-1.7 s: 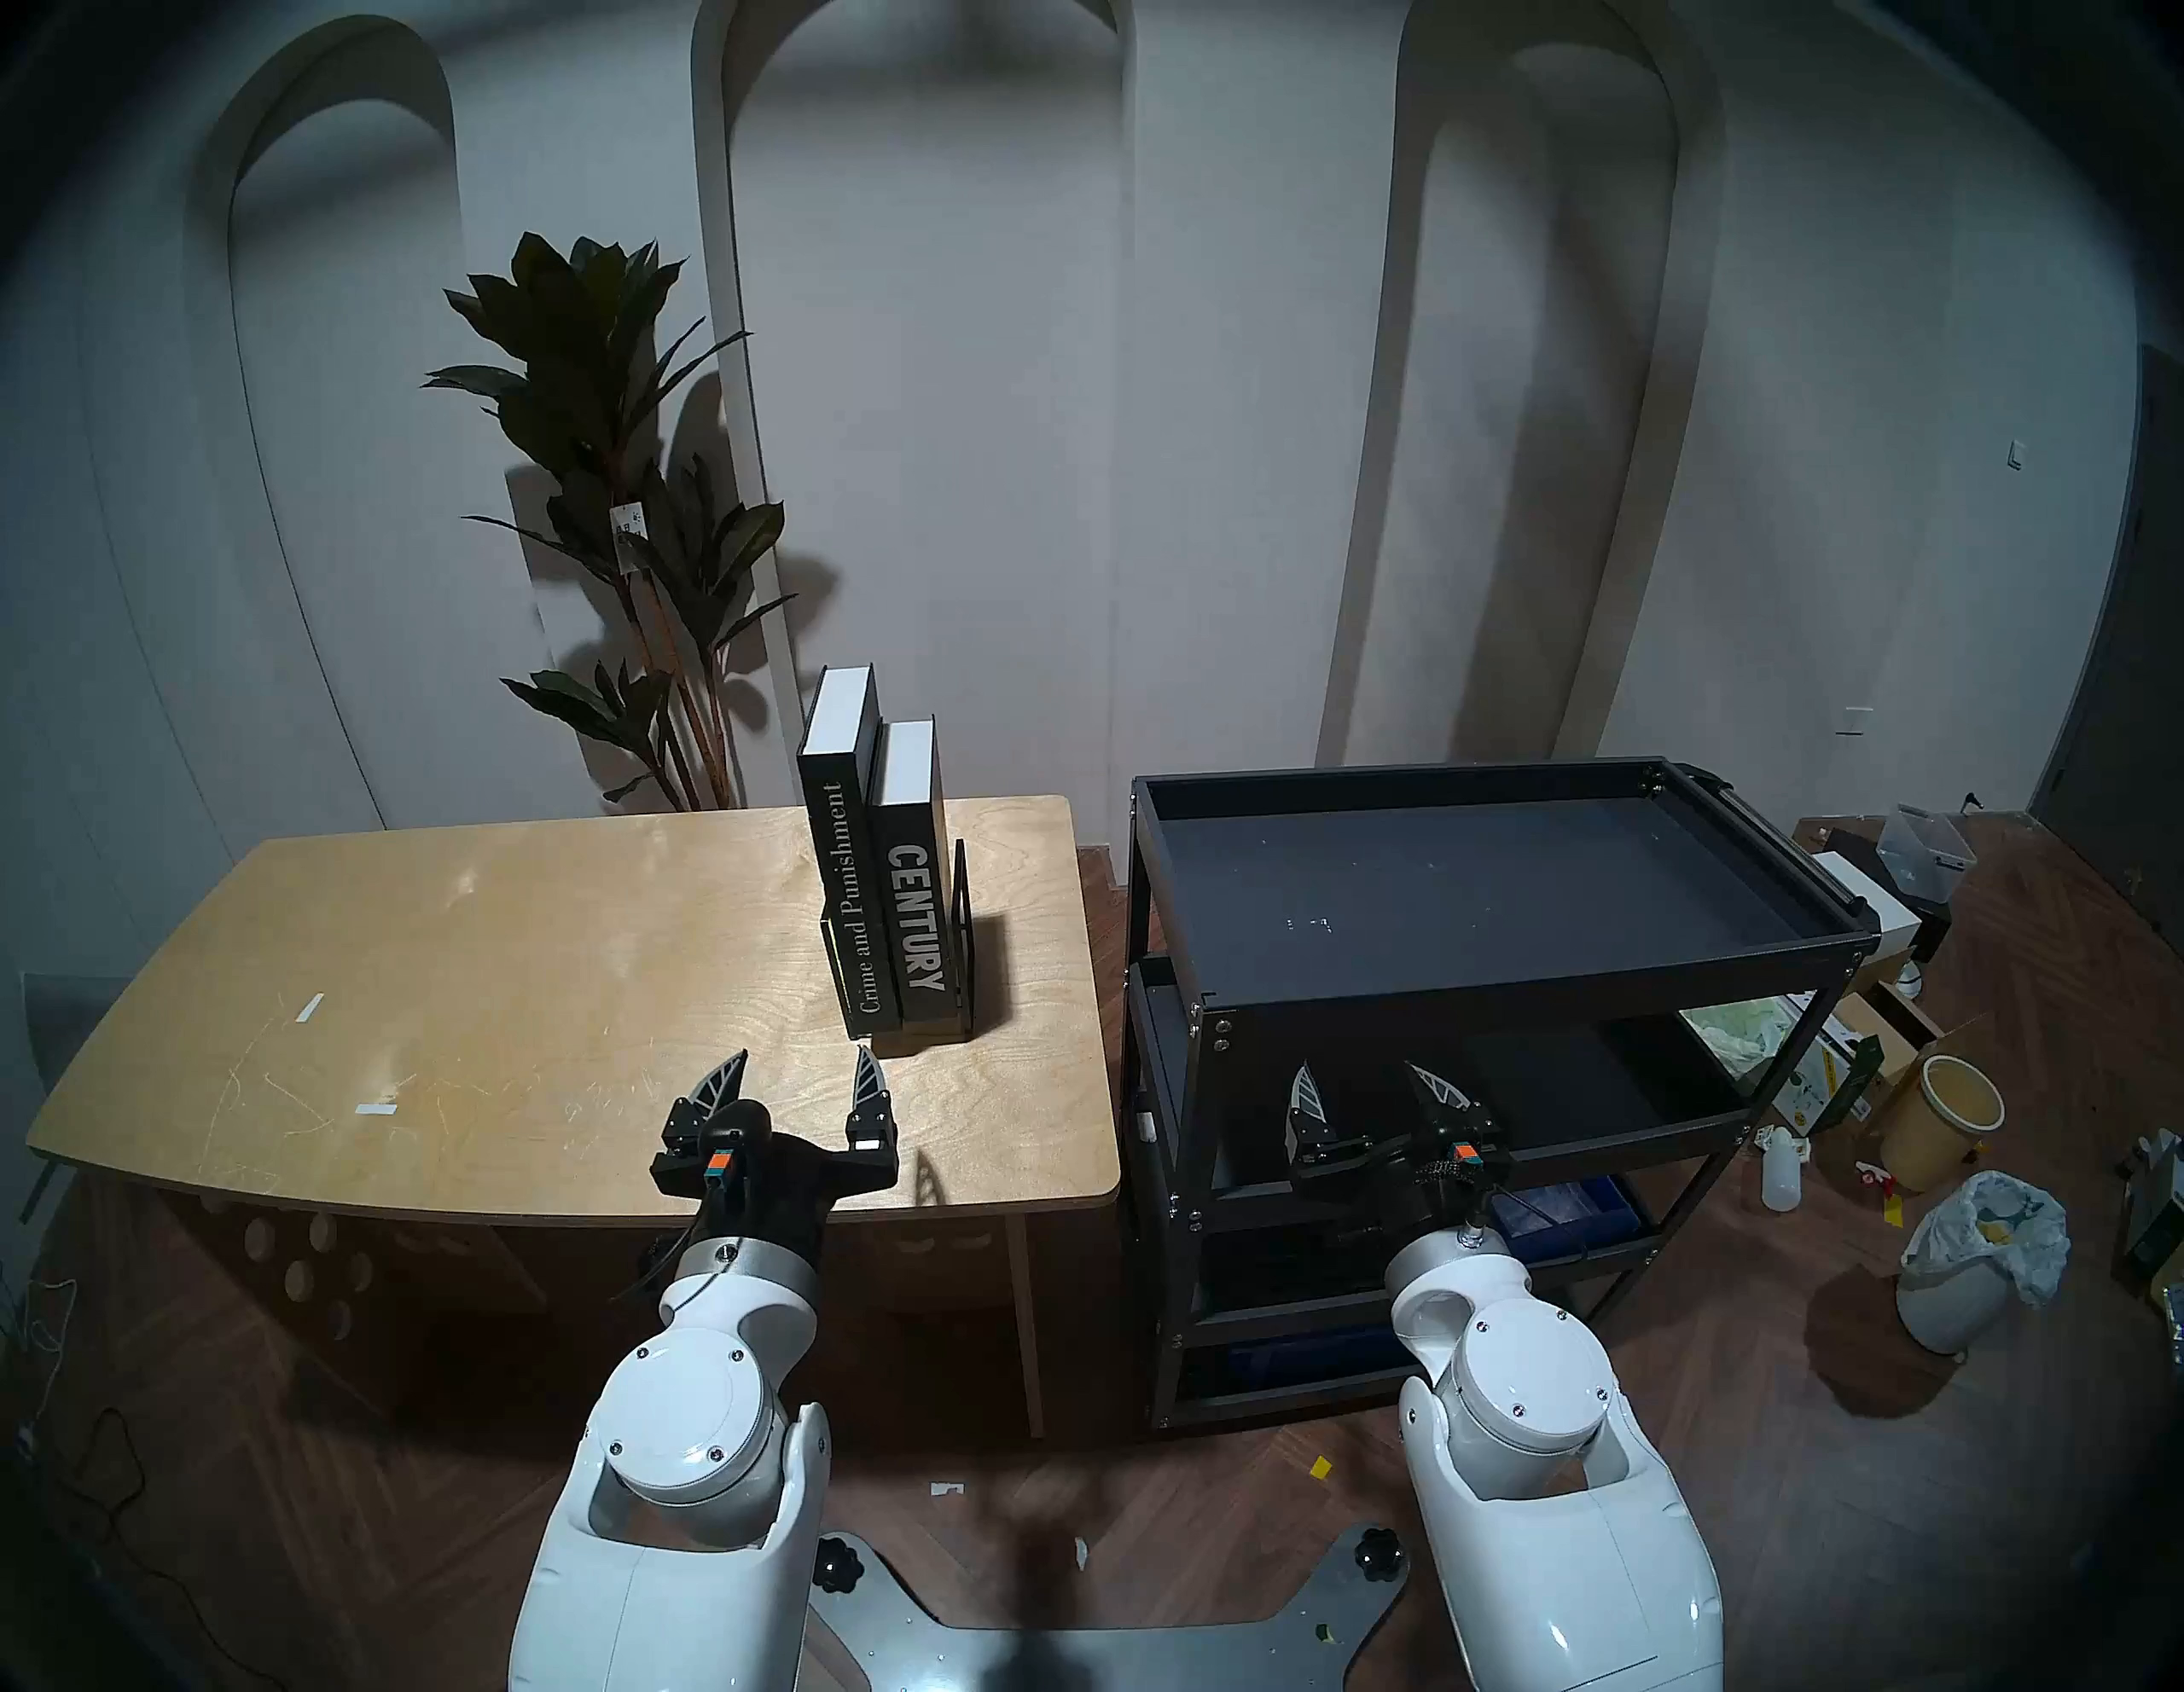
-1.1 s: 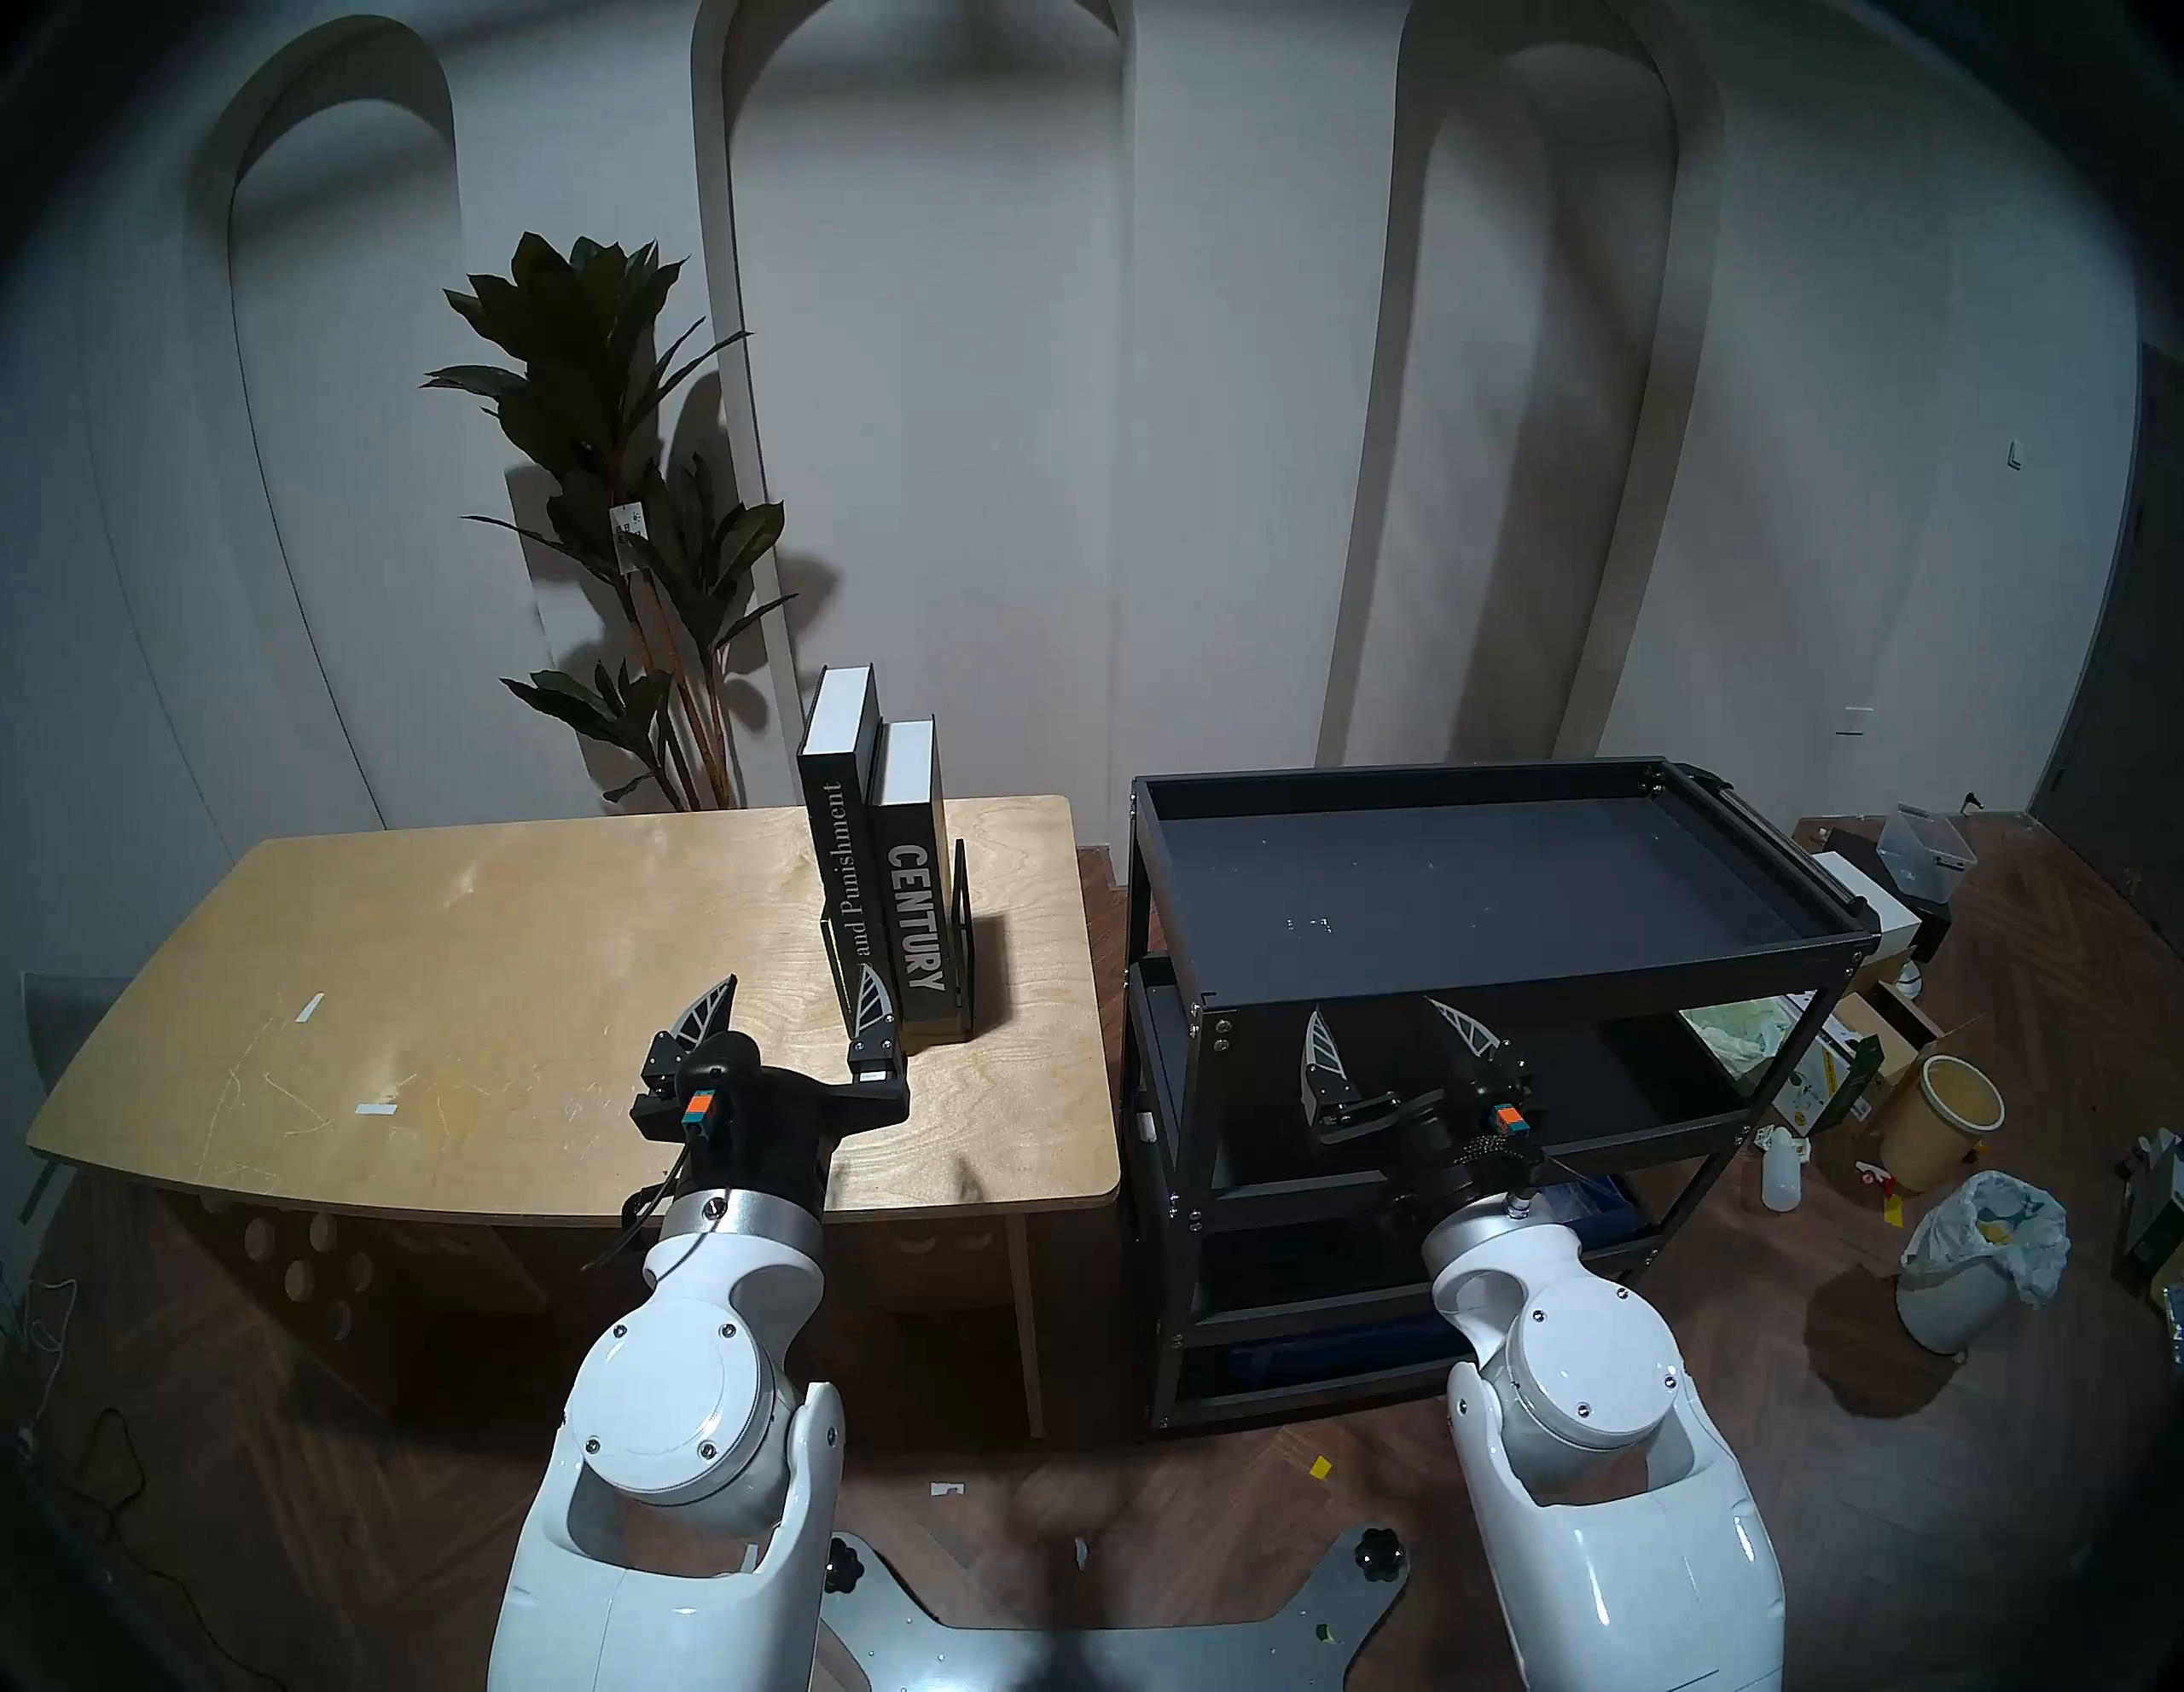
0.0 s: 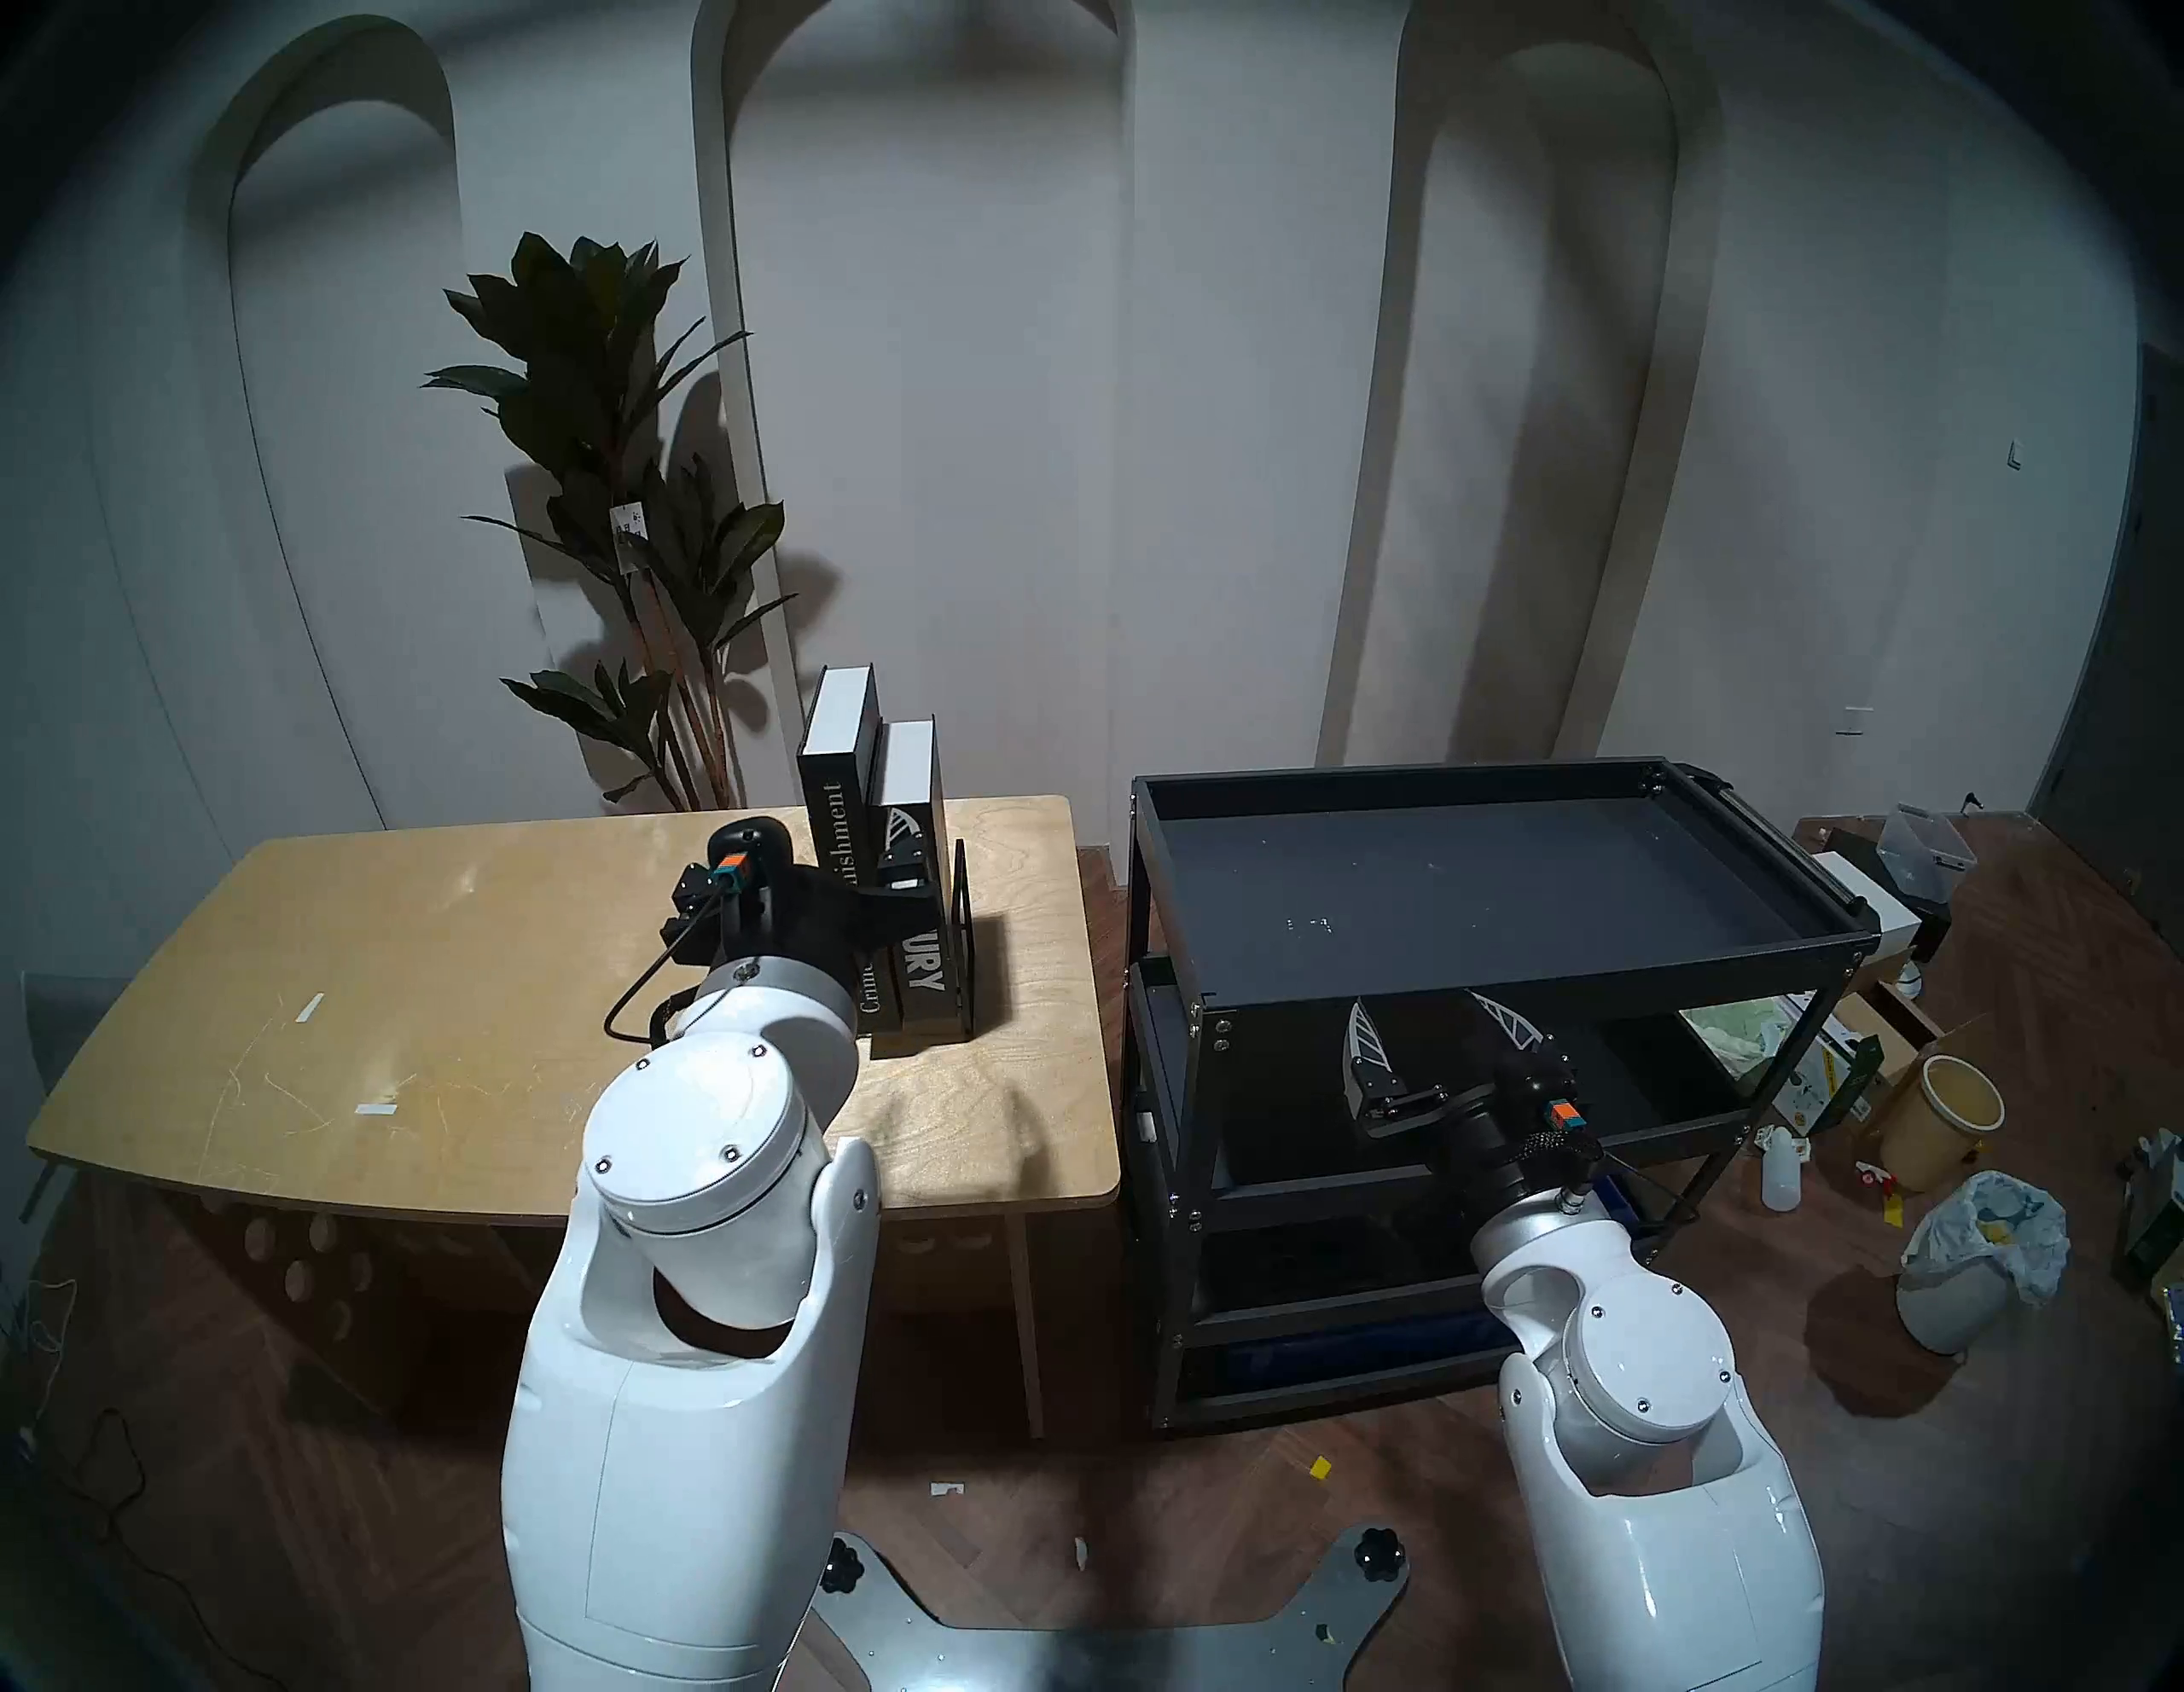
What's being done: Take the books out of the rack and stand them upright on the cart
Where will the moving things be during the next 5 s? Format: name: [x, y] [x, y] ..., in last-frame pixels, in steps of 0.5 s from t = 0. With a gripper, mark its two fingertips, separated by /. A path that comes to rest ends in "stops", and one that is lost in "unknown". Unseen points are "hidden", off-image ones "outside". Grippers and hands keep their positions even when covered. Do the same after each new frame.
Crime and Punishment book: [853, 853] [853, 853] [853, 853] [853, 853] [853, 853] [853, 853] [853, 853] [853, 853] [857, 851] [852, 843] [833, 789]
robot's left gripper: [759, 833]/[881, 816] [779, 808]/[899, 799] [751, 774]/[872, 764] [773, 773]/[888, 765] [781, 774]/[891, 771] [783, 744]/[891, 738] [797, 761]/[901, 751] [791, 749]/[894, 735] [806, 741]/[870, 731] [812, 741]/[860, 733] [789, 688]/[840, 682]
robot's right gripper: [1449, 992]/[1346, 1005] [1463, 992]/[1360, 1004] [1463, 996]/[1361, 1007] [1470, 994]/[1367, 1003] [1473, 1007]/[1368, 1013] [1479, 1027]/[1373, 1032] [1484, 1026]/[1378, 1029] [1478, 1025]/[1374, 1031] [1471, 1023]/[1367, 1031] [1469, 1022]/[1366, 1028] [1449, 1020]/[1347, 1027]

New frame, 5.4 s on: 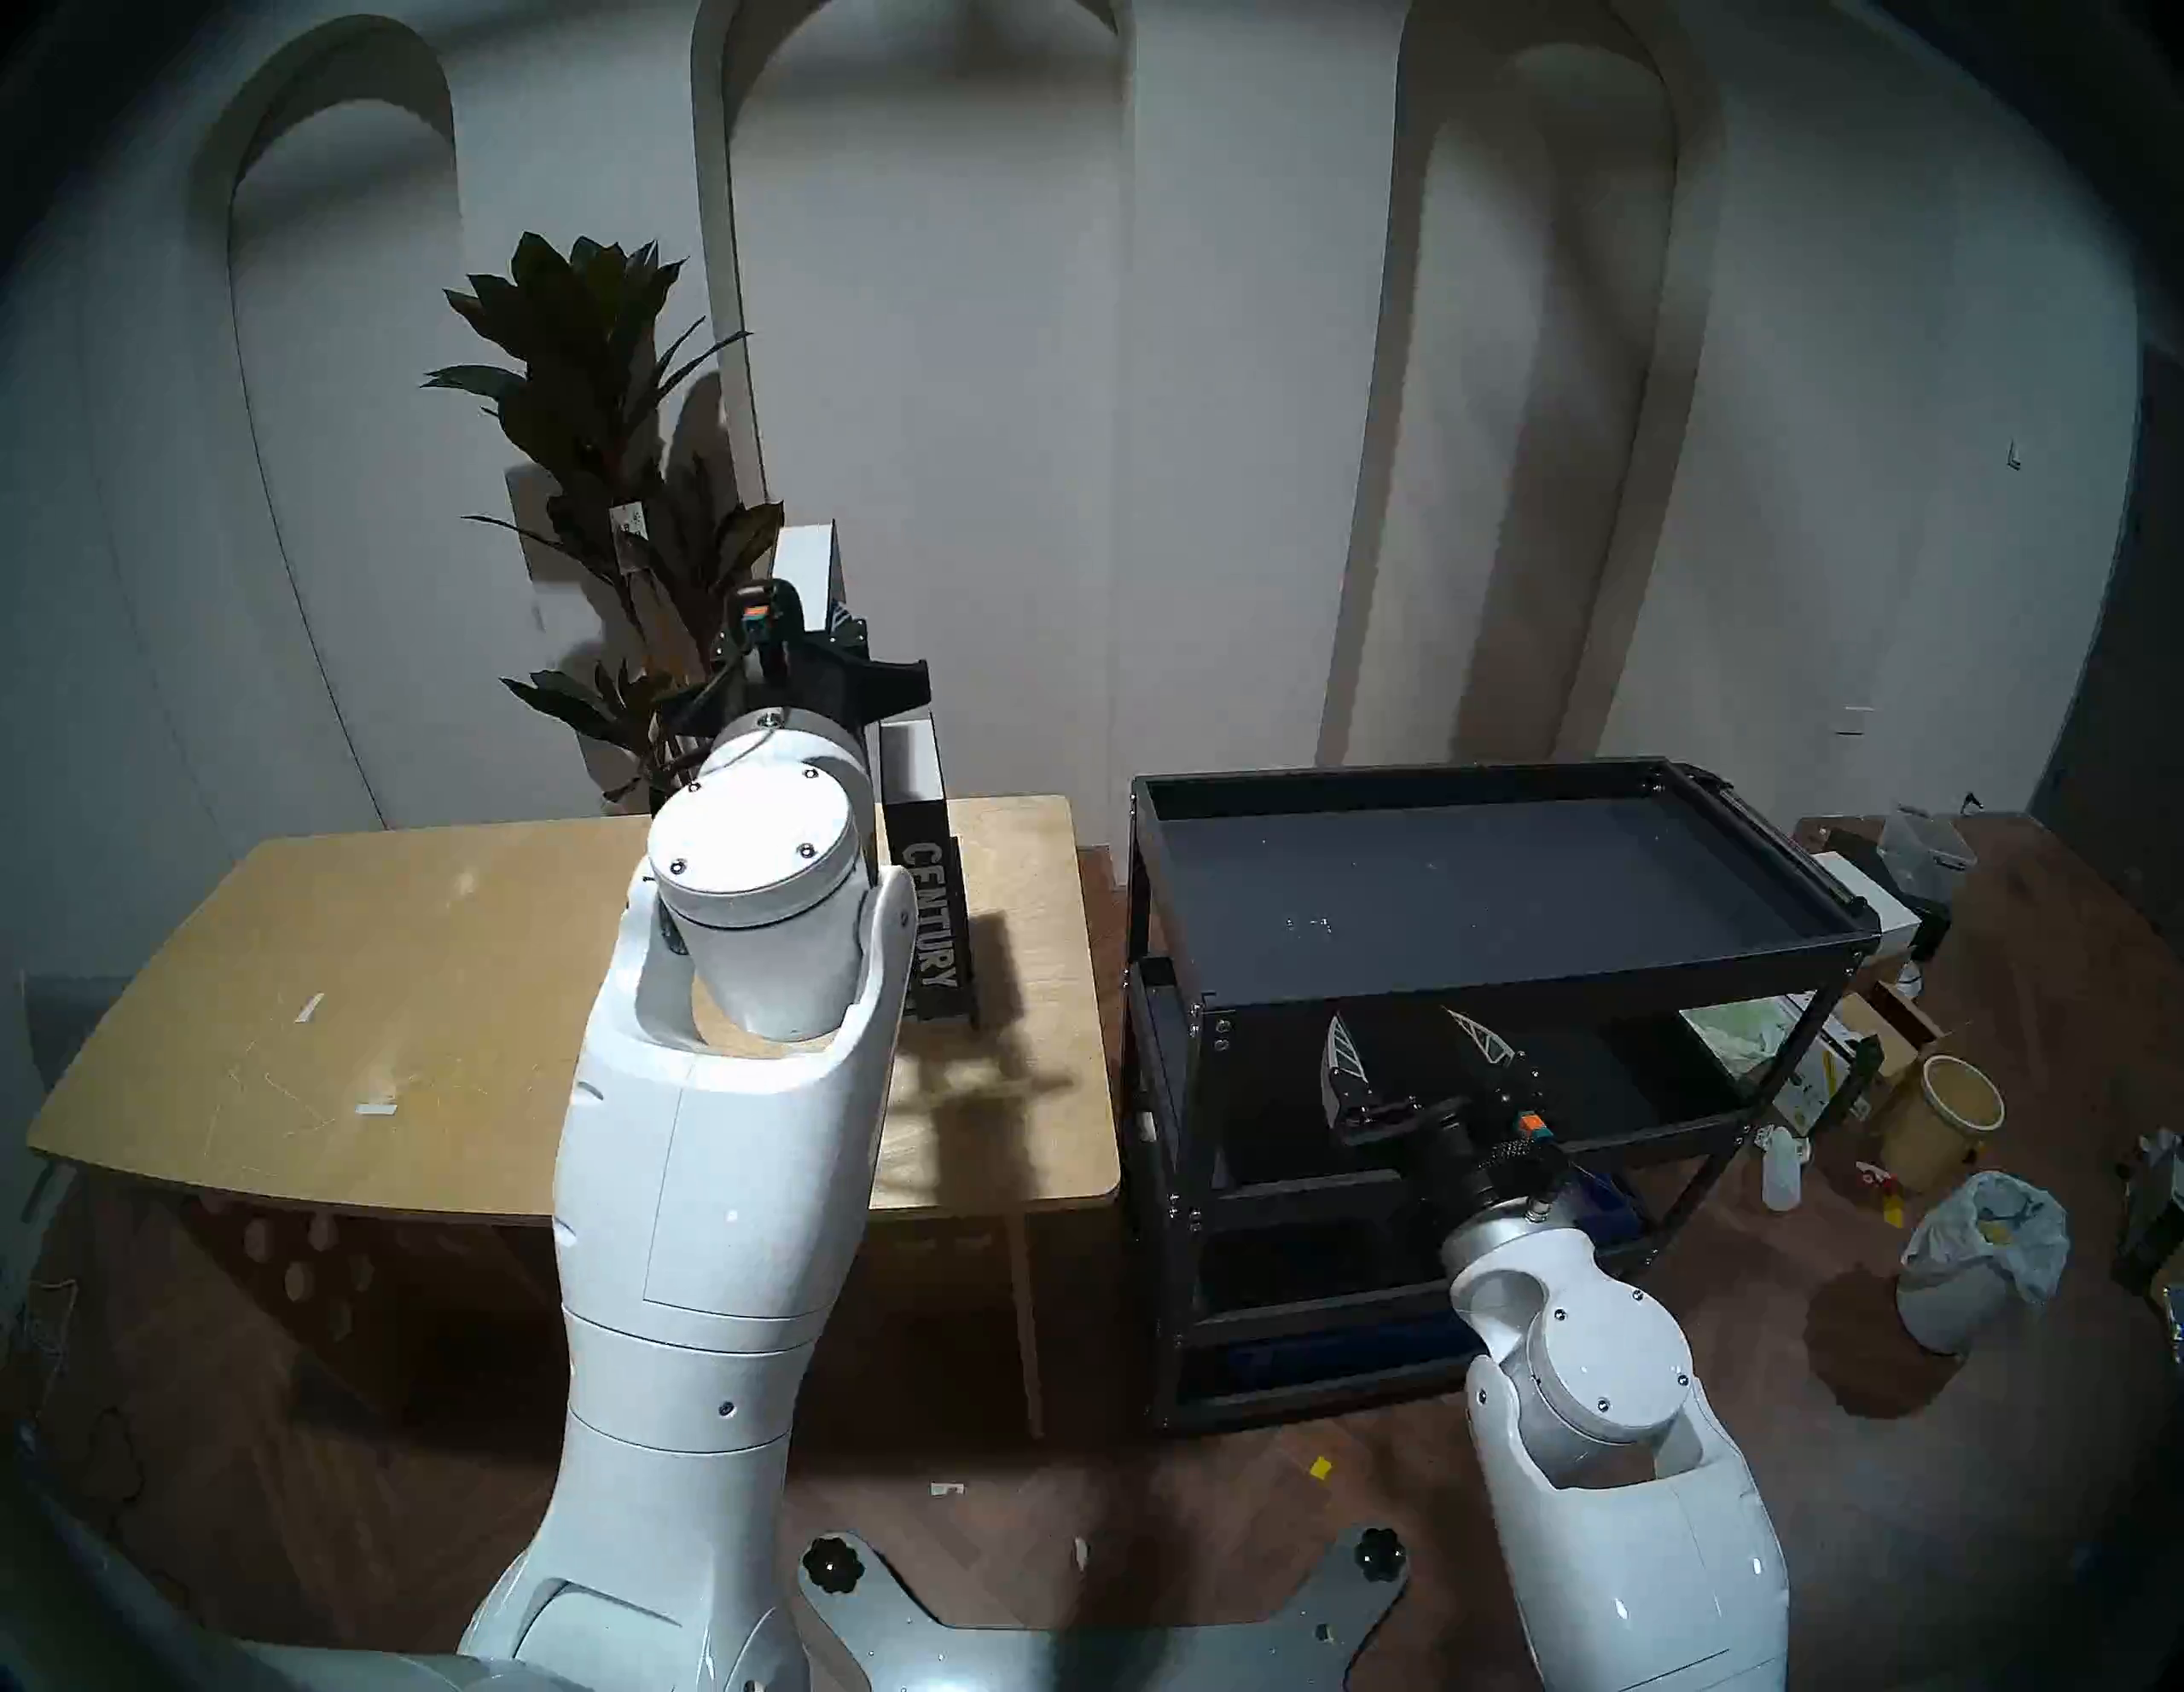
Crime and Punishment book: [816, 723] [808, 578] [927, 473] [1101, 589] [1165, 628] [1172, 625] [1174, 621] [1174, 621] [1175, 624] [1183, 628] [1196, 630]
robot's left gripper: [763, 616]/[820, 611] [740, 458]/[809, 453] [875, 350]/[947, 354] [1081, 465]/[1139, 472] [1131, 489]/[1185, 494] [1120, 480]/[1172, 483] [1112, 471]/[1162, 475] [1122, 482]/[1172, 486] [1128, 476]/[1178, 482] [1138, 494]/[1188, 501] [1158, 492]/[1208, 500]
robot's right gripper: [1426, 1009]/[1325, 1019] [1381, 988]/[1281, 1007] [1315, 945]/[1215, 978] [1294, 888]/[1188, 924] [1297, 775]/[1178, 801] [1300, 711]/[1182, 715] [1255, 731]/[1151, 717] [1204, 712]/[1111, 686] [1189, 695]/[1101, 664] [1155, 693]/[1066, 664] [1190, 677]/[1097, 645]

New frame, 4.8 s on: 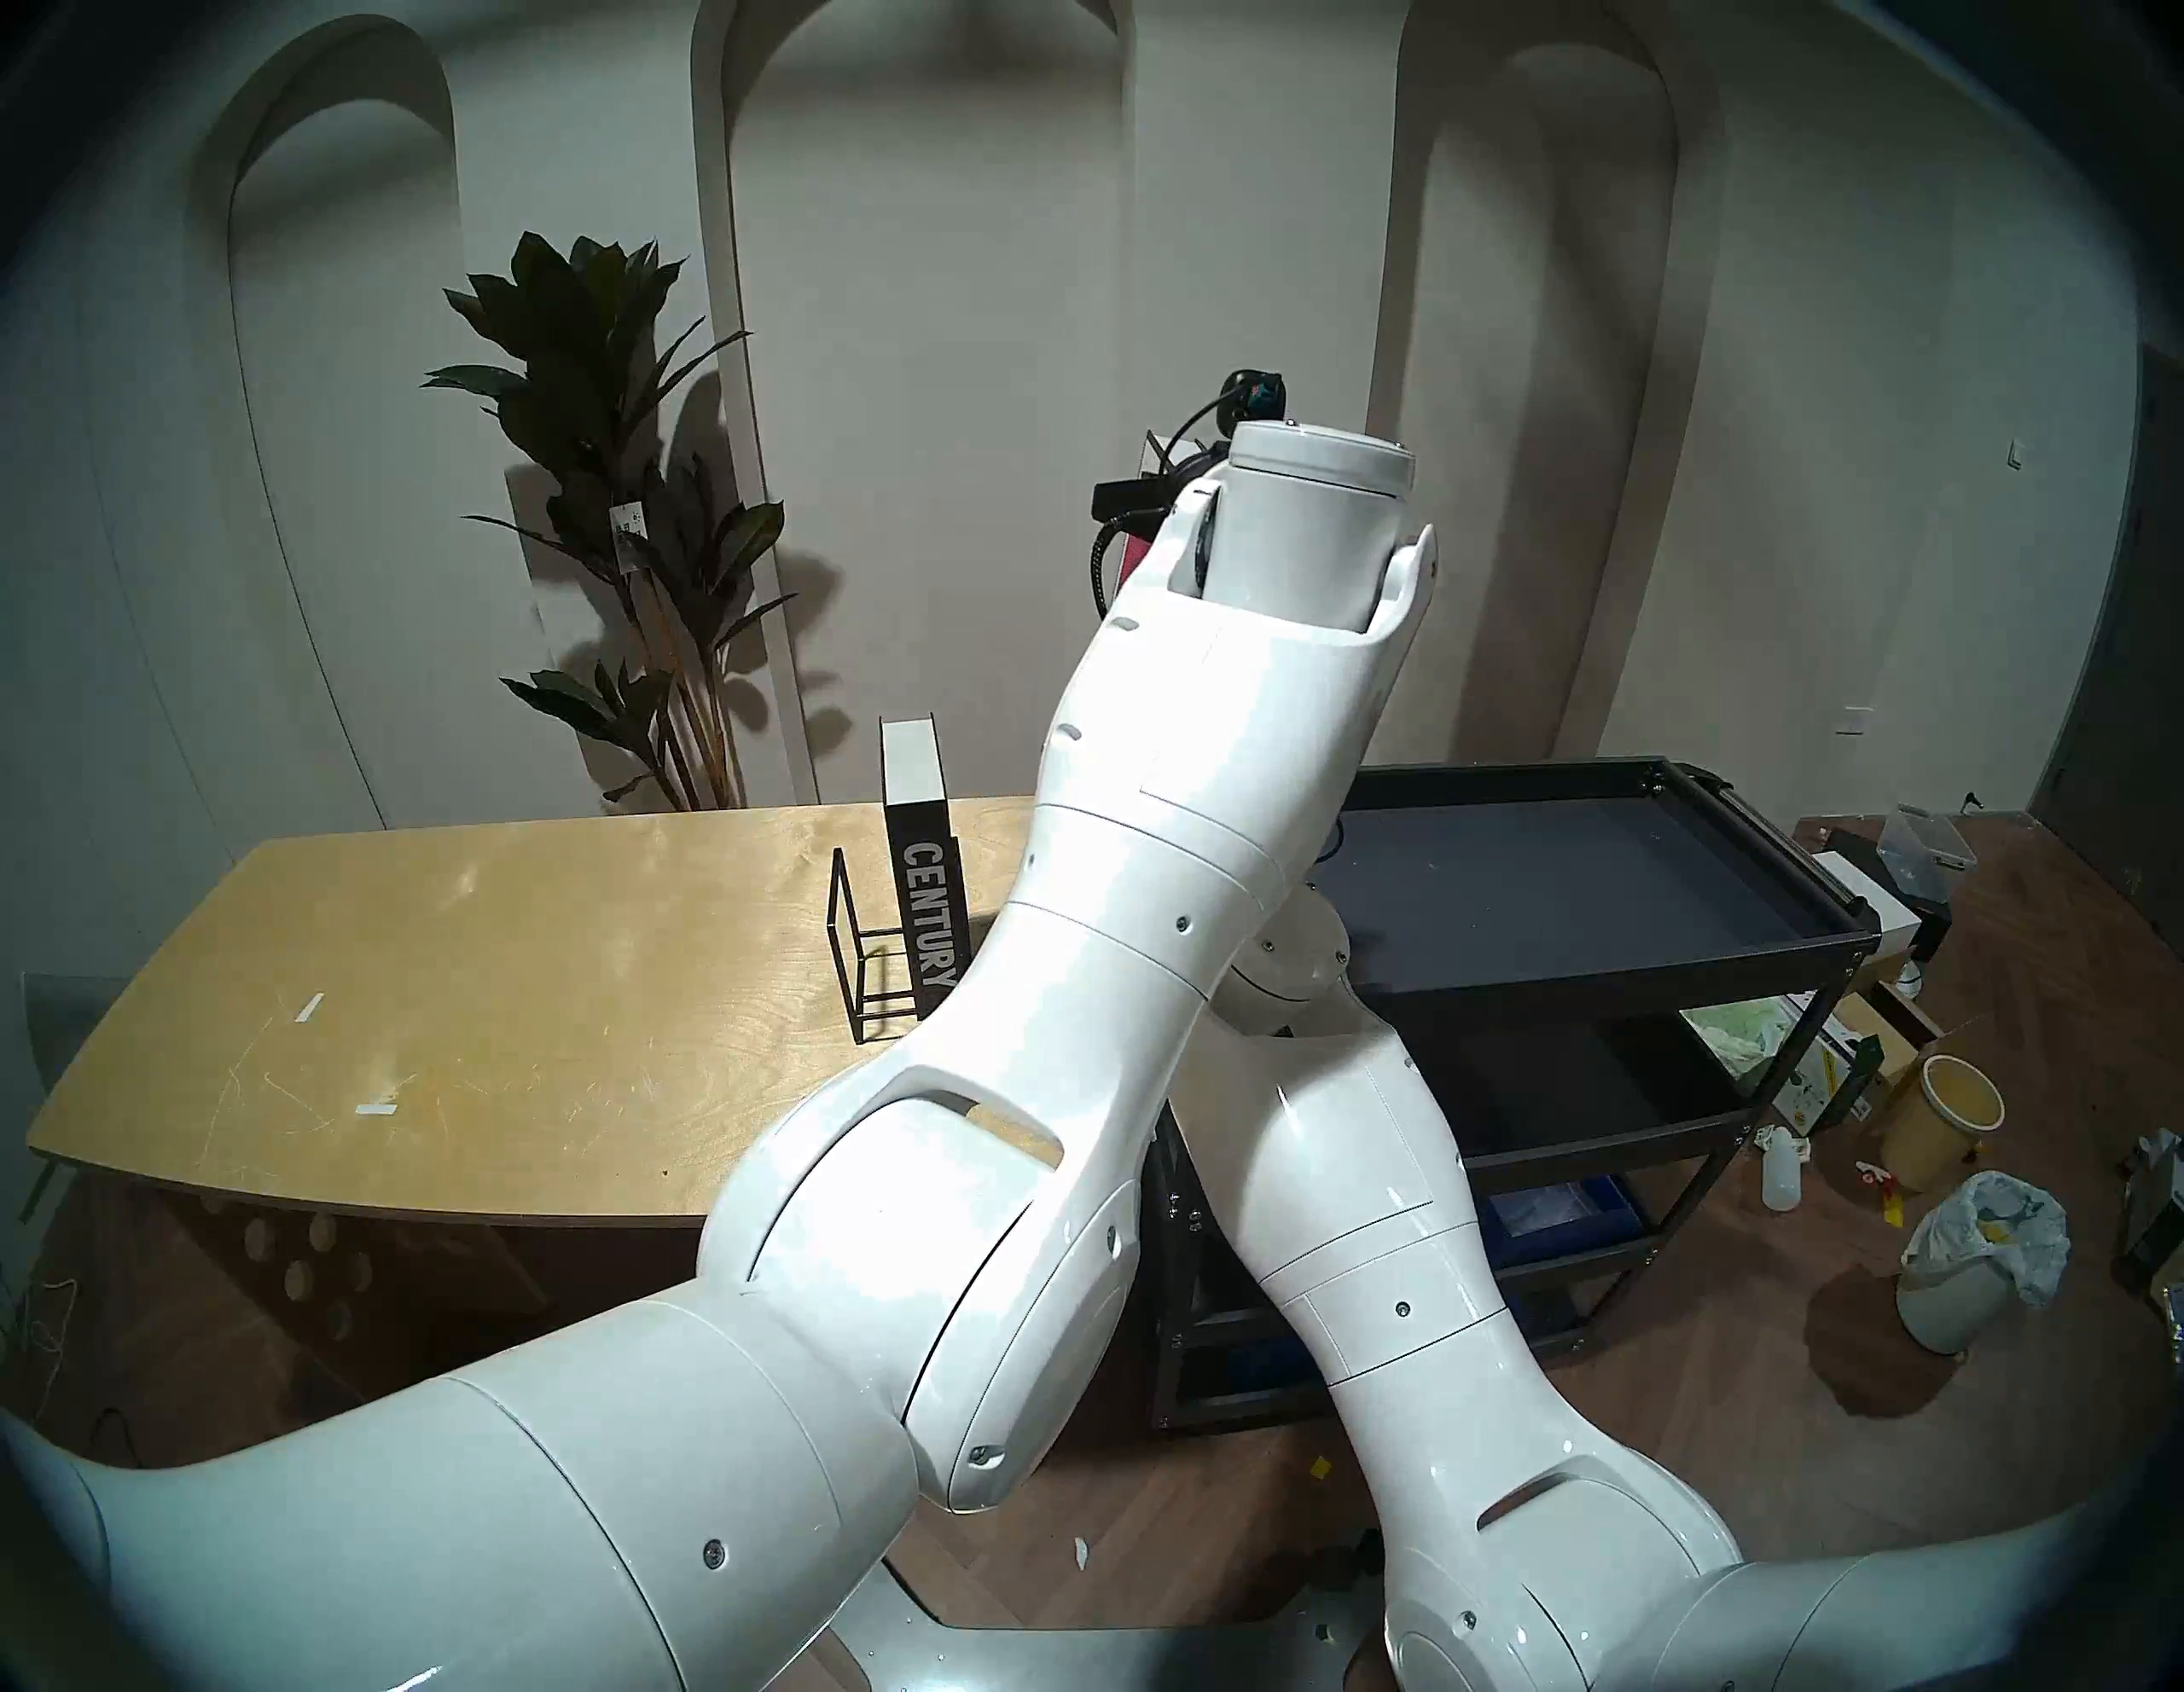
Crime and Punishment book: [1191, 628] [1205, 634] [1225, 646] [1250, 643] [1283, 630] [1372, 639] [1441, 685] [1437, 720] [1409, 754] [1422, 761] [1428, 759]
robot's left gripper: [1150, 494]/[1199, 501] [1168, 510]/[1216, 517] [1195, 523]/[1244, 531] [1209, 516]/[1262, 526] [1220, 260]/[1354, 272] [828, 154]/[965, 126] [562, 435]/[676, 398] [538, 645]/[641, 610] [590, 749]/[690, 719] [622, 778]/[721, 758] [648, 785]/[745, 776]
robot's right gripper: [1166, 684]/[1074, 655] [1211, 668]/[1119, 636] [1238, 667]/[1144, 637] [1231, 647]/[1184, 632] [1259, 631]/[1215, 618] [1373, 620]/[1329, 609] [1459, 669]/[1417, 662] [1446, 689]/[1407, 687] [1416, 733]/[1380, 736] [1420, 738]/[1388, 744] [1456, 747]/[1423, 749]

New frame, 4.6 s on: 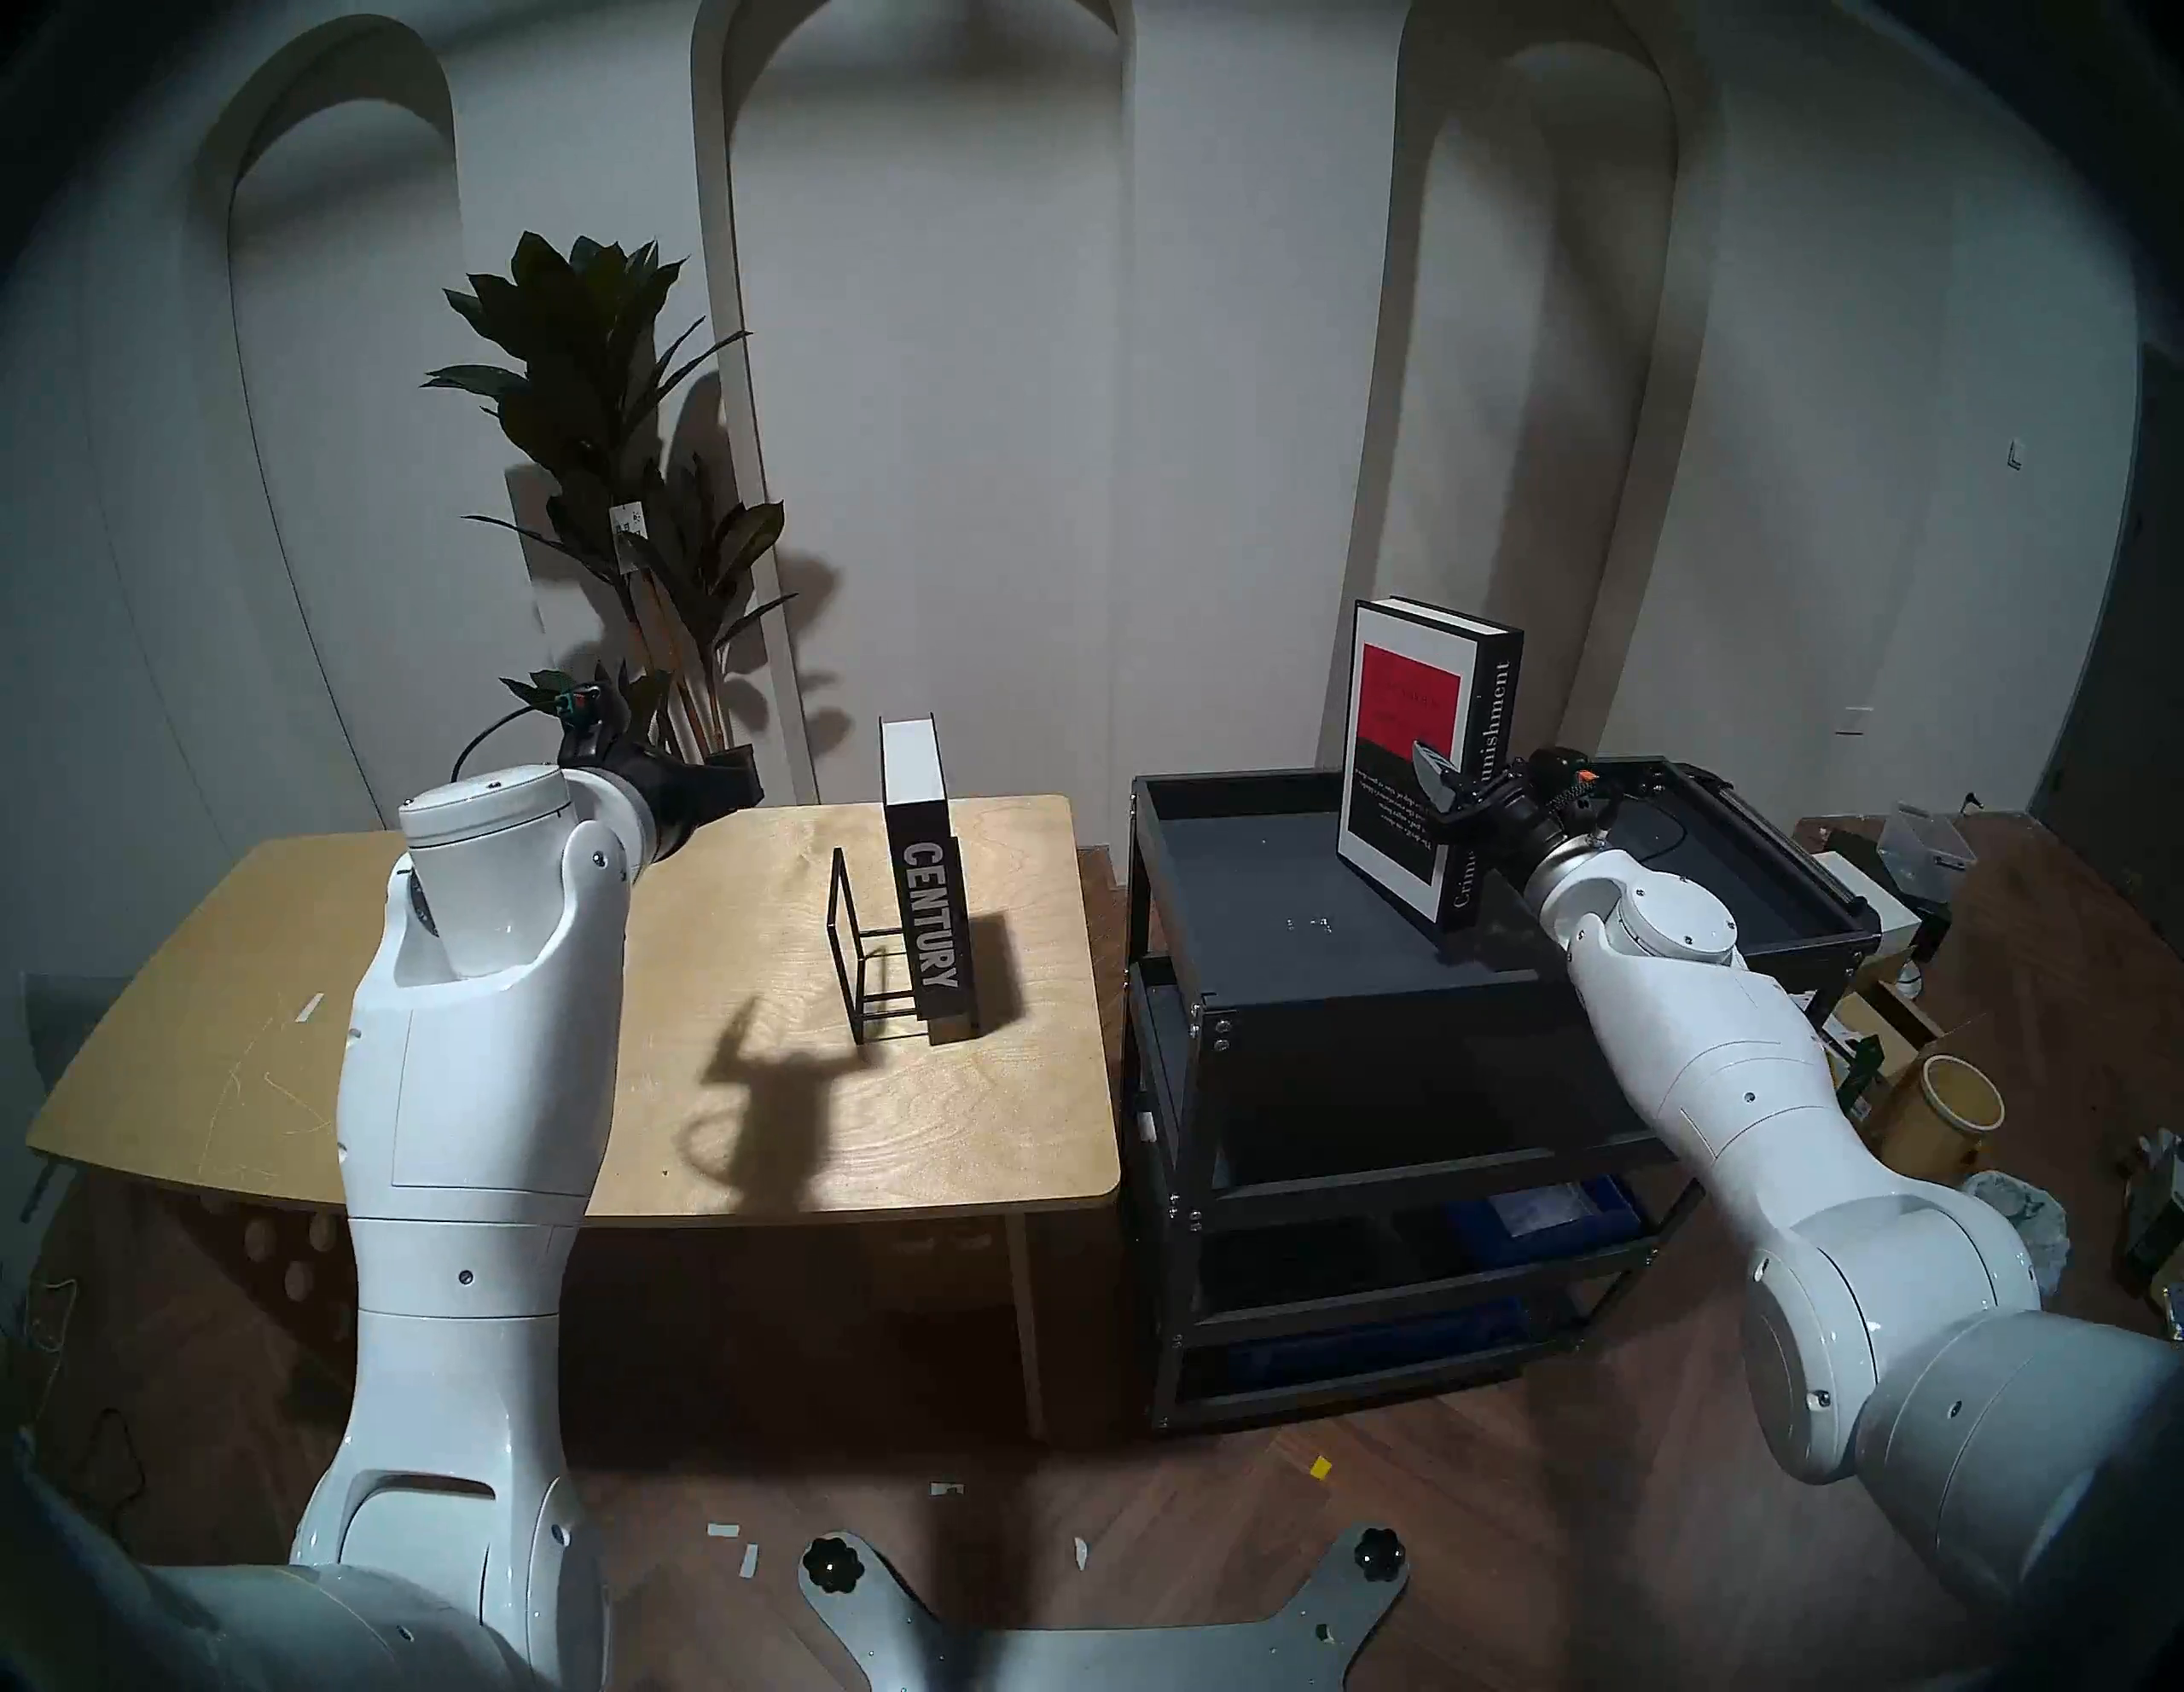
robot's left gripper: [629, 779]/[727, 762] [647, 784]/[744, 776] [633, 786]/[730, 780] [629, 808]/[725, 801] [631, 815]/[727, 809] [639, 834]/[735, 828] [645, 852]/[741, 844] [648, 861]/[744, 851] stops
robot's right gripper: [1432, 738]/[1399, 744] [1455, 748]/[1421, 749] [1442, 738]/[1408, 739] [1439, 739]/[1405, 740] [1458, 715]/[1424, 712] [1447, 736]/[1413, 733] [1458, 753]/[1422, 750] [1461, 772]/[1424, 769] [1454, 772]/[1416, 769] [1450, 803]/[1404, 799] [1484, 801]/[1405, 790]

